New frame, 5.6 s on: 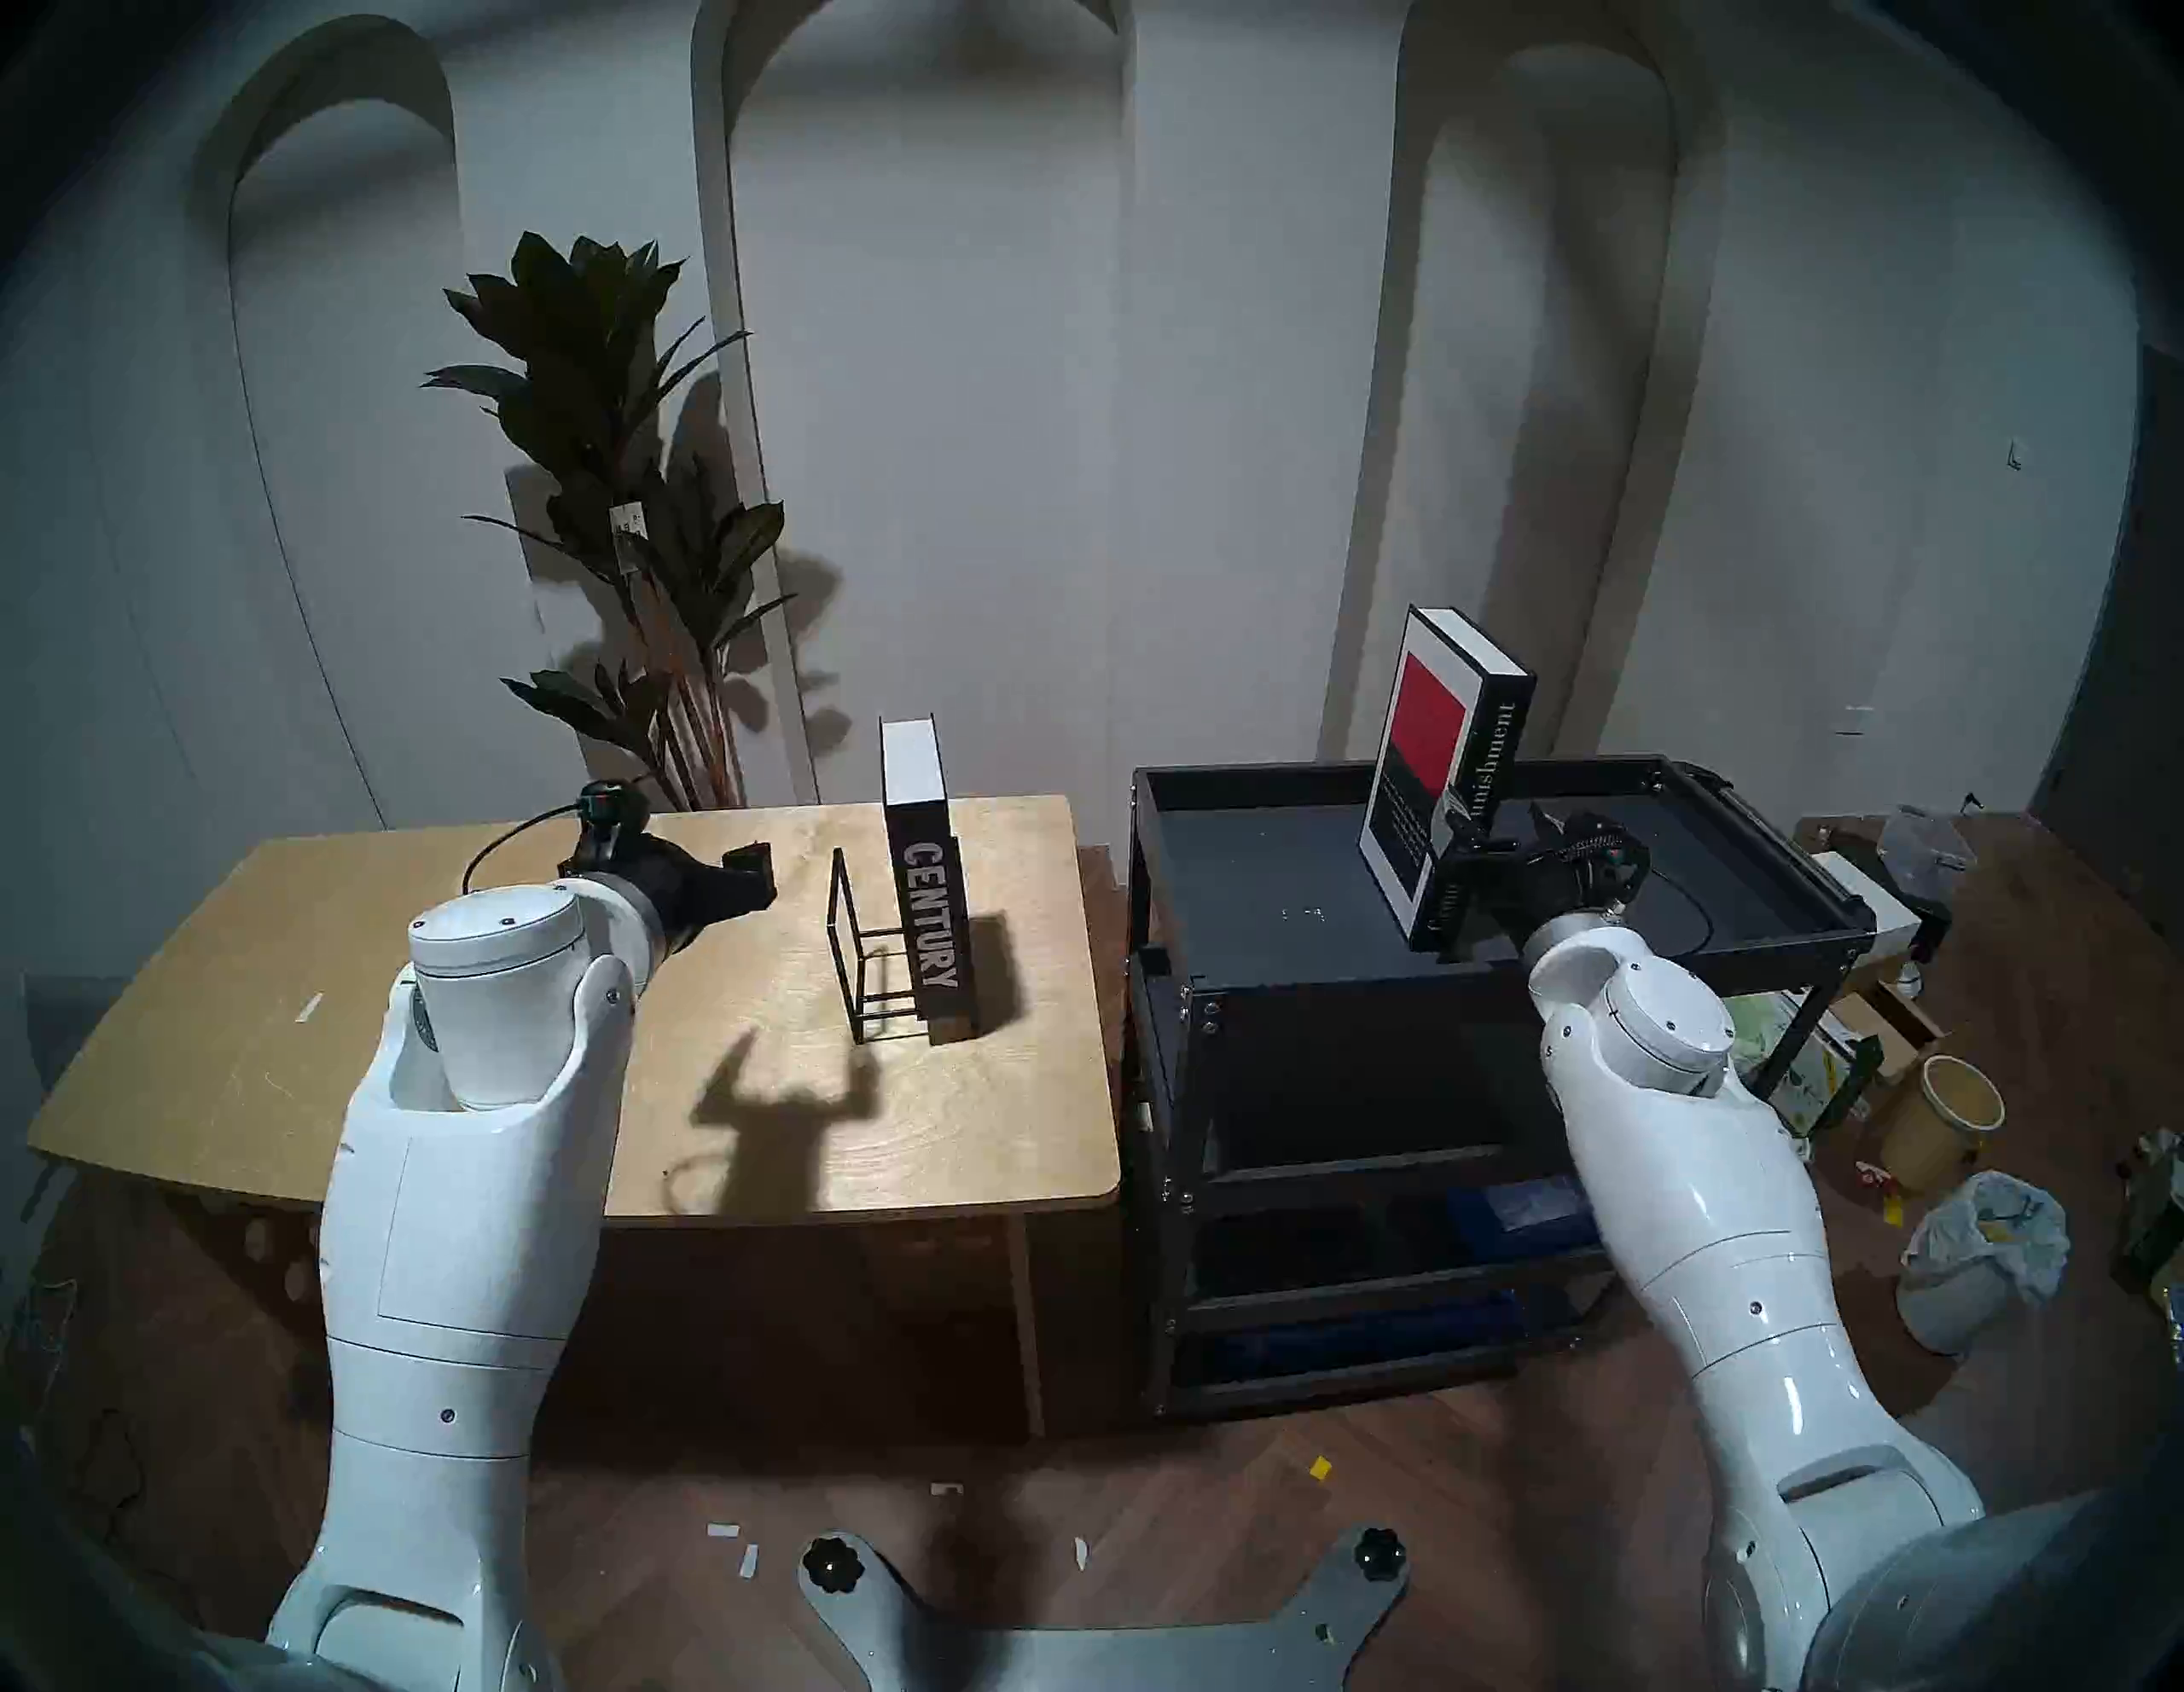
black CENTURY book: [925, 877] [925, 877] [925, 877] [925, 877] [925, 877] [925, 877] [925, 877] [921, 877] [915, 872] [914, 835] [921, 746]
robot's left gripper: [645, 856]/[746, 851] [618, 819]/[729, 811] [682, 842]/[796, 840] [710, 816]/[825, 815] [788, 798]/[909, 797] [852, 820]/[968, 822] [830, 809]/[939, 804] [842, 812]/[944, 802] [848, 800]/[941, 788] [872, 759]/[921, 753] [875, 661]/[929, 653]
robot's right gripper: [1511, 805]/[1431, 789] [1543, 815]/[1462, 795] [1544, 829]/[1458, 822] [1566, 891]/[1475, 901] [1570, 910]/[1478, 927] [1577, 898]/[1484, 915] [1589, 889]/[1495, 905] [1598, 891]/[1502, 904] [1606, 907]/[1510, 918] [1582, 905]/[1487, 919] [1489, 862]/[1393, 892]

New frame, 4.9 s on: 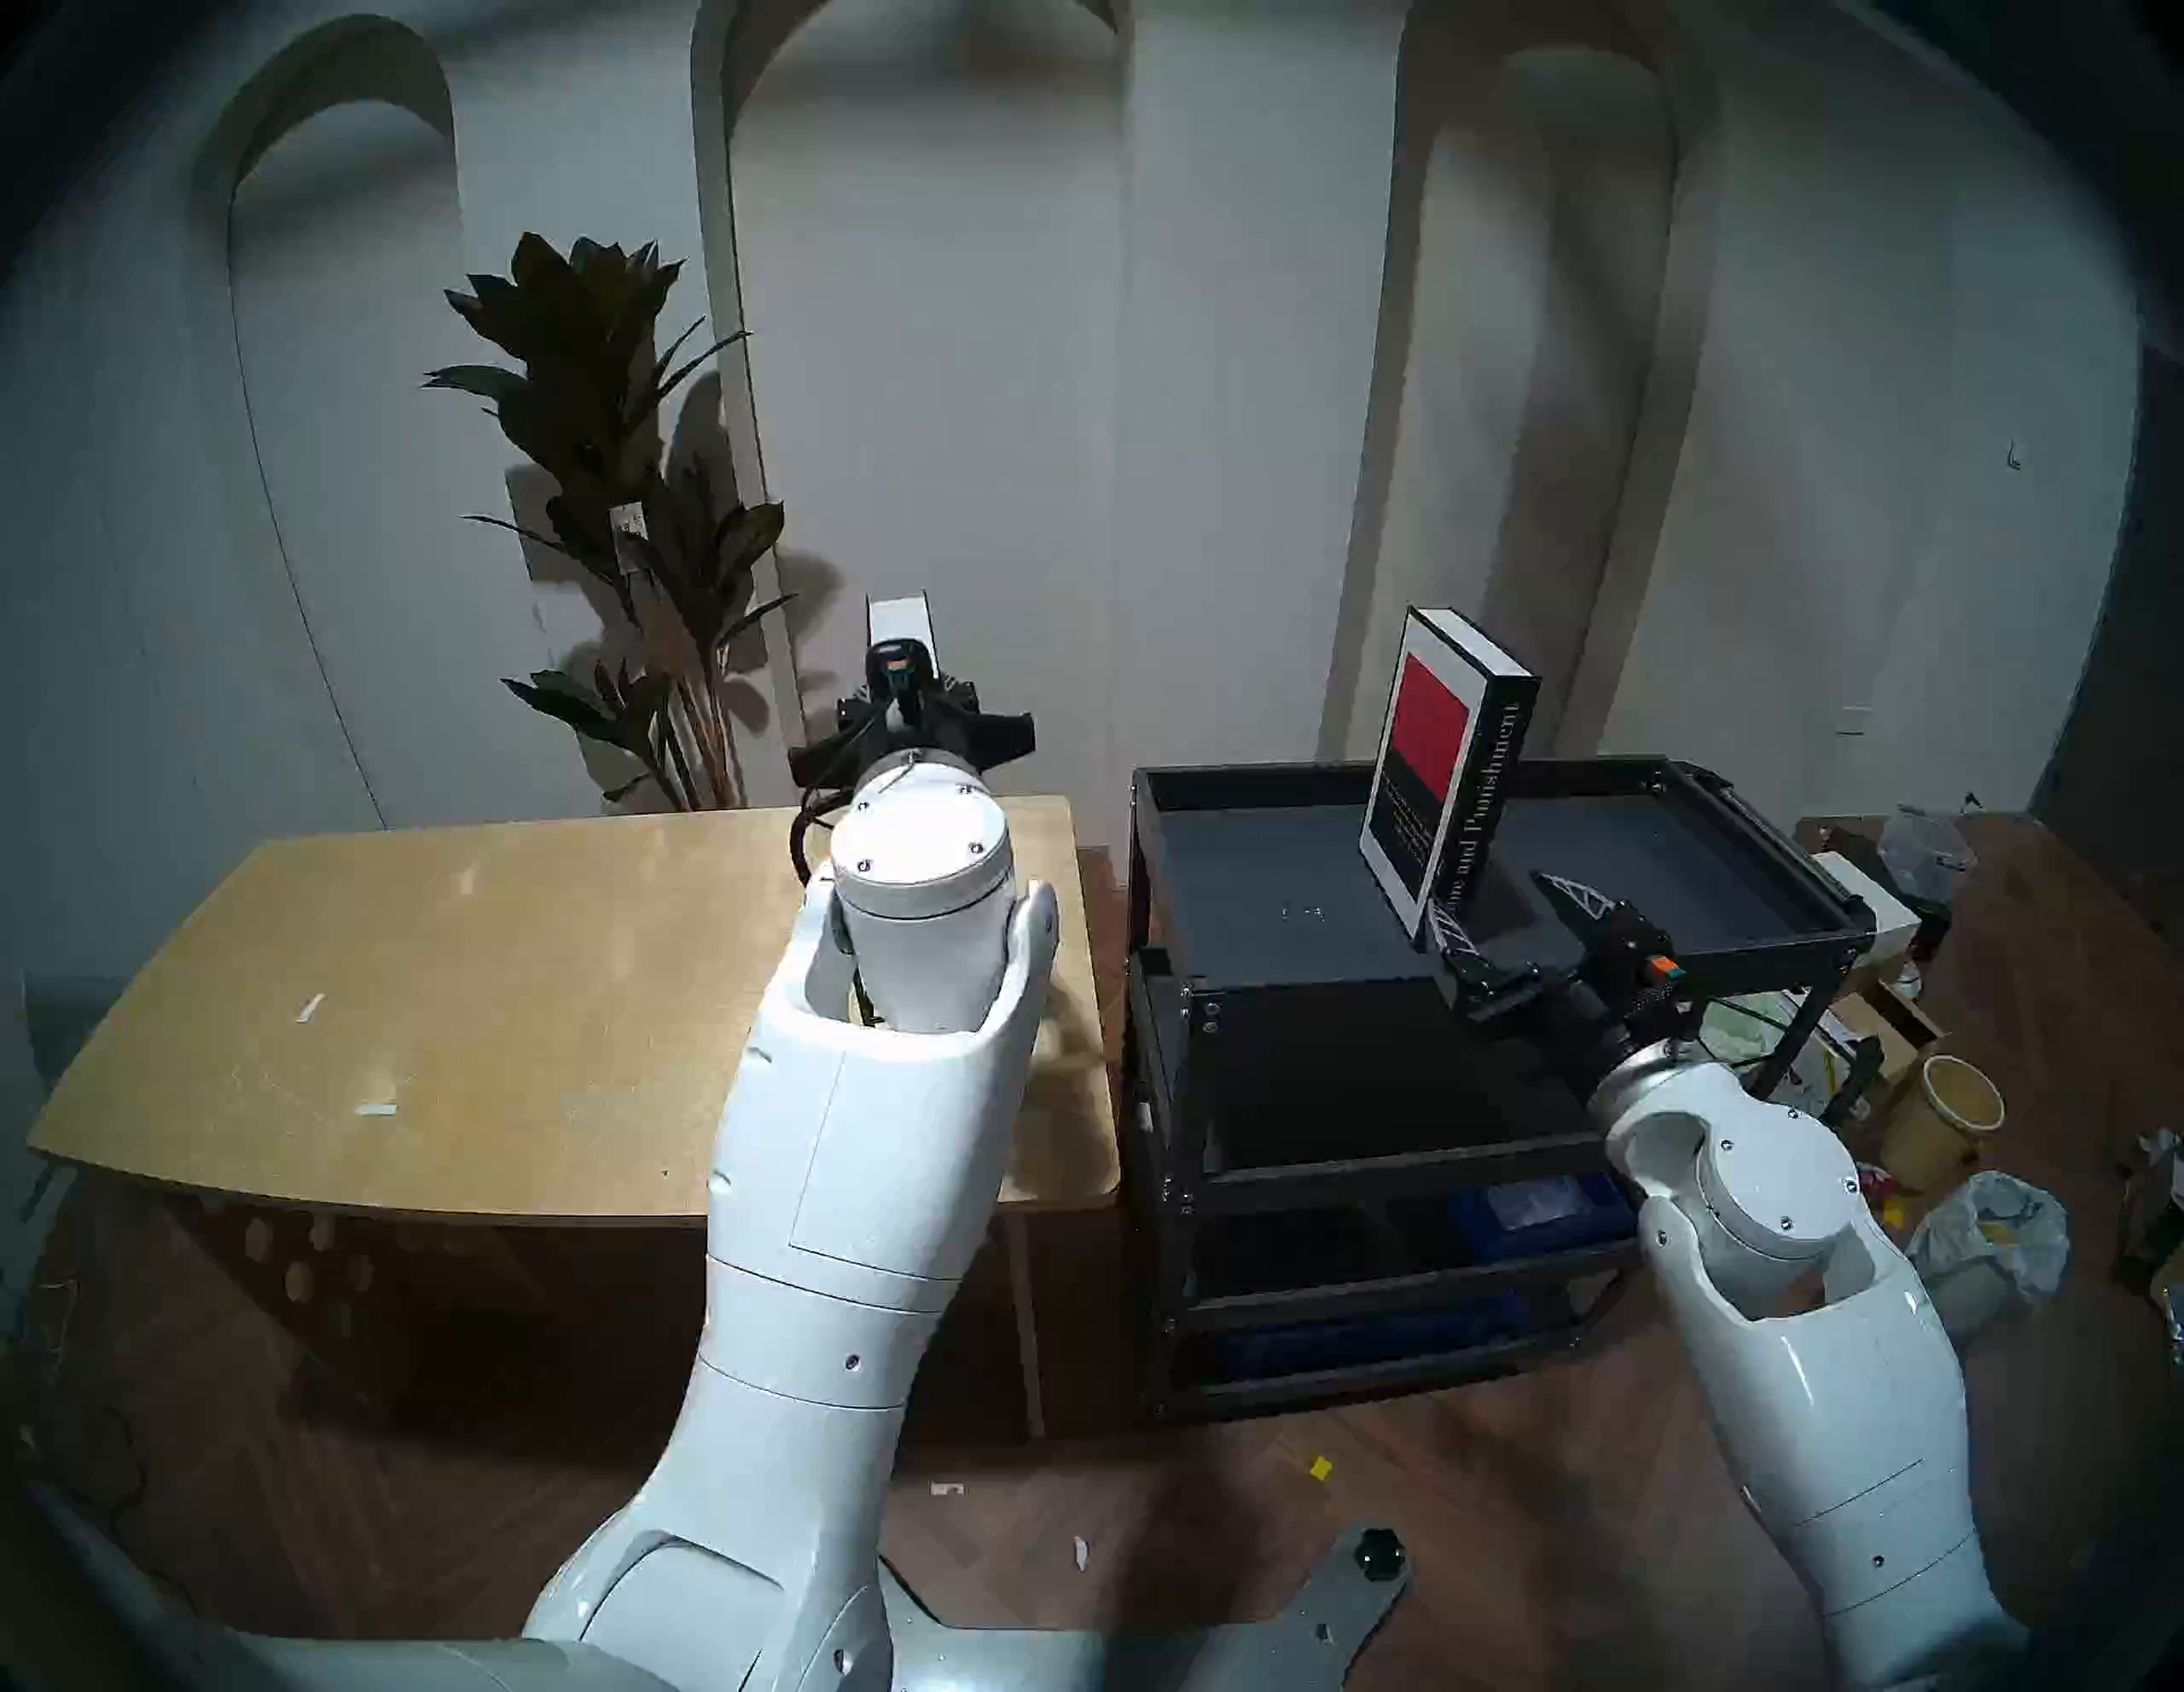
black CENTURY book: [911, 764] [960, 674] [1051, 655] [1119, 679] [1133, 679] [1142, 684] [1156, 687] [1166, 694] [1171, 706] [1176, 717] [1194, 699]
robot's left gripper: [869, 687]/[921, 680] [921, 573]/[979, 566] [1016, 556]/[1073, 552] [1092, 574]/[1145, 574] [1111, 572]/[1161, 574] [1114, 578]/[1164, 577] [1142, 585]/[1193, 583] [1154, 588]/[1205, 587] [1155, 599]/[1205, 598] [1158, 621]/[1208, 621] [1184, 546]/[1300, 550]
robot's right gripper: [1516, 874]/[1420, 901] [1387, 818]/[1290, 851] [1318, 832]/[1220, 851] [1233, 806]/[1129, 832] [1224, 779]/[1121, 799] [1215, 760]/[1116, 763] [1187, 737]/[1090, 737] [1190, 729]/[1093, 726] [1203, 733]/[1107, 726] [1191, 742]/[1136, 737] [1209, 709]/[1164, 704]

